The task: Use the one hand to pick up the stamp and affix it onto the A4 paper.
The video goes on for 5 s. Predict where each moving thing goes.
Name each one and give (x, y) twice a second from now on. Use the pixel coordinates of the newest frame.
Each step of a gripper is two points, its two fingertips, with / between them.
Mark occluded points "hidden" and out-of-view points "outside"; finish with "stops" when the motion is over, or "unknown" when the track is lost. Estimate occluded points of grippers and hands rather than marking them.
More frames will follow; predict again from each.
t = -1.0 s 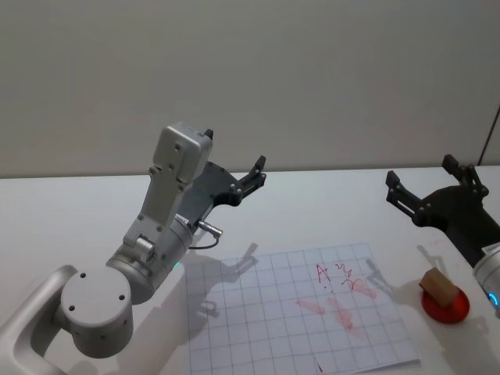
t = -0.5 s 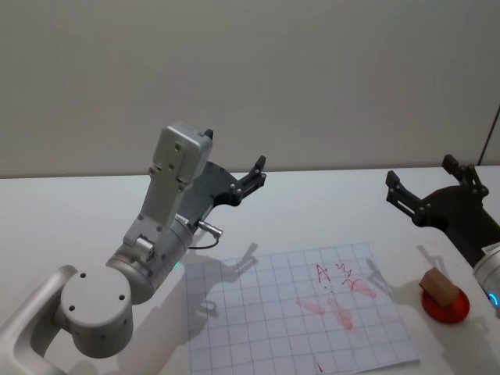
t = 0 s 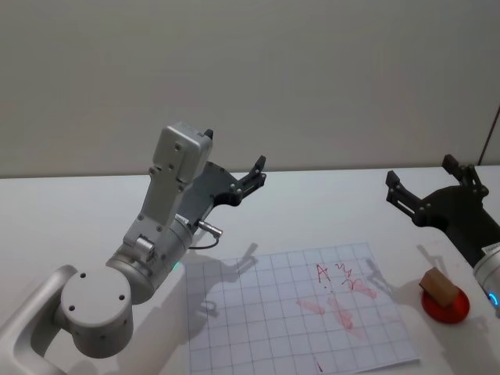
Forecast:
brown wooden stamp: (439, 288) (439, 288) (439, 288) (439, 288) (439, 288) (439, 288) (439, 288) (432, 279) (415, 258) (377, 234) (329, 259)
robot's right gripper: (390, 179)/(443, 163) (396, 183)/(449, 167) (423, 225)/(478, 209) (430, 265)/(484, 247) (425, 287)/(475, 267) (414, 291)/(461, 270) (416, 290)/(450, 275) (426, 287)/(439, 281) (414, 265)/(425, 259) (367, 234)/(377, 228) (320, 262)/(328, 254)

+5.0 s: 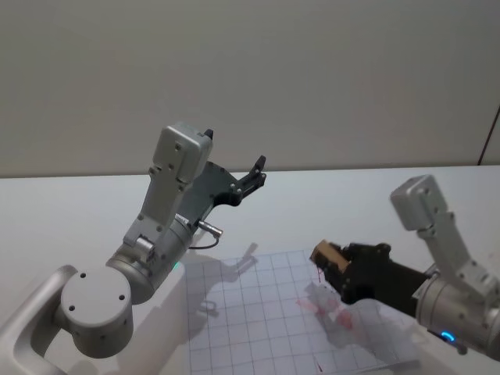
brown wooden stamp: (329, 259) (323, 304) (329, 283) (334, 261) (350, 243) (406, 236) (448, 233) (444, 249) (451, 267) (449, 277) (446, 286)
robot's right gripper: (320, 262)/(328, 254) (314, 306)/(321, 298) (315, 317)/(322, 308) (308, 287)/(316, 279) (340, 239)/(349, 233) (409, 226)/(420, 222) (439, 231)/(450, 226) (434, 249)/(444, 243) (442, 270)/(453, 265) (439, 290)/(449, 284) (434, 294)/(446, 287)

